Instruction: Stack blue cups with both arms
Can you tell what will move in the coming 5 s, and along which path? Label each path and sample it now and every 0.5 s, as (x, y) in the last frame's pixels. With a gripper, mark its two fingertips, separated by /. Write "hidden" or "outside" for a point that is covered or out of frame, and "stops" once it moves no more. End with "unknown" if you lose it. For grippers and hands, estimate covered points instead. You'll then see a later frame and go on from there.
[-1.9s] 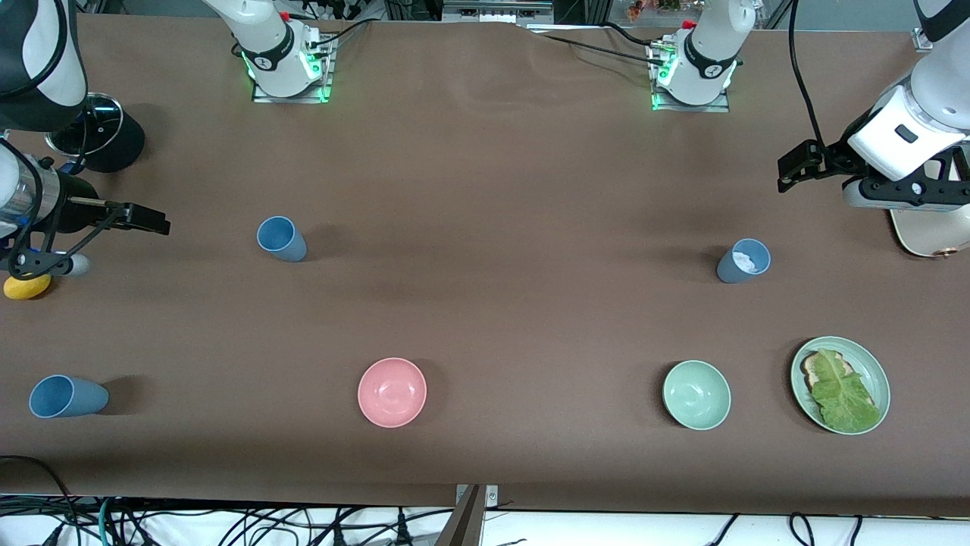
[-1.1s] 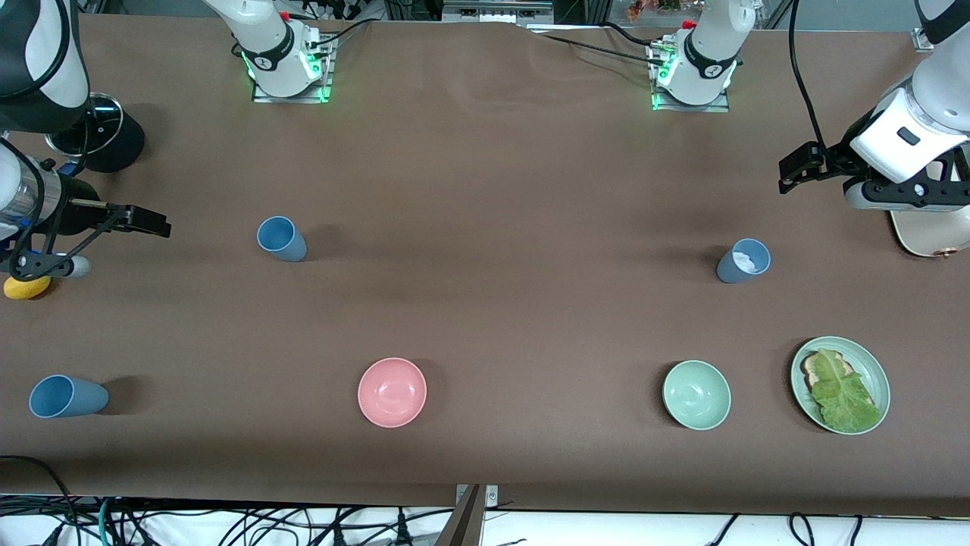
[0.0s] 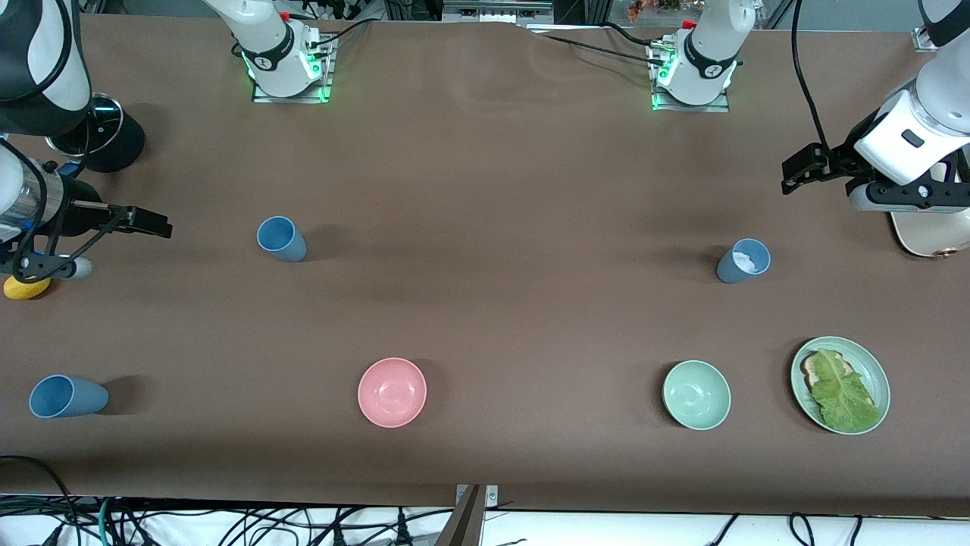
blue cup: (282, 238) (282, 238) (282, 238) (282, 238) (282, 238) (282, 238) (282, 238) (282, 238) (278, 239) (270, 249) (280, 258)
pale blue cup: (743, 261) (743, 261) (743, 261) (743, 261) (743, 261) (743, 261) (743, 261) (740, 260) (720, 263) (622, 258) (551, 258)
robot's left gripper: (786, 187)/(845, 189) (787, 187)/(846, 189) (787, 187)/(846, 189) (793, 187)/(851, 188) (794, 193)/(850, 194) (771, 243)/(818, 246) (743, 251)/(782, 255) (754, 257)/(761, 258) (747, 262)/(750, 262) (633, 248)/(636, 248) (557, 250)/(559, 250)
robot's right gripper: (118, 229)/(171, 234) (119, 229)/(171, 234) (119, 229)/(171, 234) (120, 229)/(172, 234) (177, 244)/(224, 246) (221, 229)/(262, 231) (231, 232)/(271, 233) (241, 234)/(273, 235) (259, 238)/(262, 238) (252, 247)/(254, 247) (249, 259)/(251, 259)

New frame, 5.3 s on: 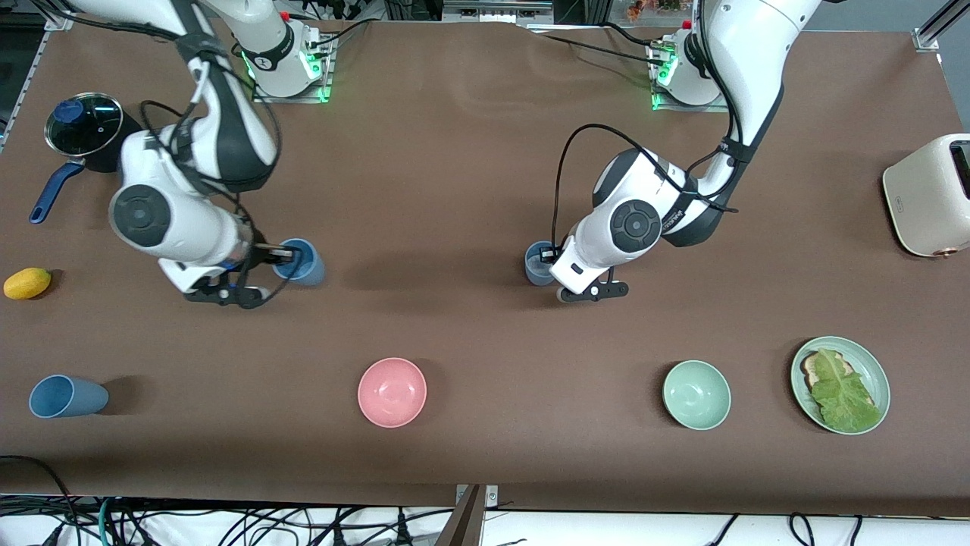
blue cup: (300, 262) (379, 260) (459, 257) (538, 255) stops
robot's left gripper: (556, 257)/(567, 256) (591, 248)/(633, 243) (678, 229)/(731, 227) (773, 213)/(830, 212) (771, 187)/(828, 186) stops
robot's right gripper: (279, 261)/(281, 261) (366, 255)/(369, 256) (470, 244)/(472, 245) (518, 243)/(520, 244) (530, 240)/(532, 241) (528, 235)/(531, 236) (527, 233)/(529, 234) (515, 228)/(539, 238) (459, 243)/(501, 261) (352, 256)/(399, 270) (277, 270)/(325, 279)

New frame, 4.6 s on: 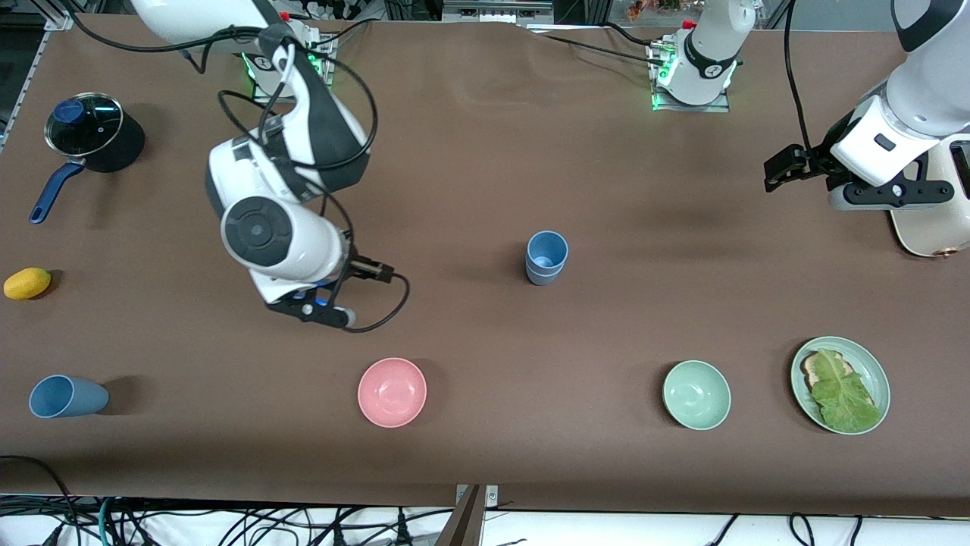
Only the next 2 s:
robot's right gripper: (332, 263)/(379, 275) (238, 272)/(286, 281) (139, 227)/(192, 234) (90, 190)/(146, 194) (104, 193)/(161, 195)

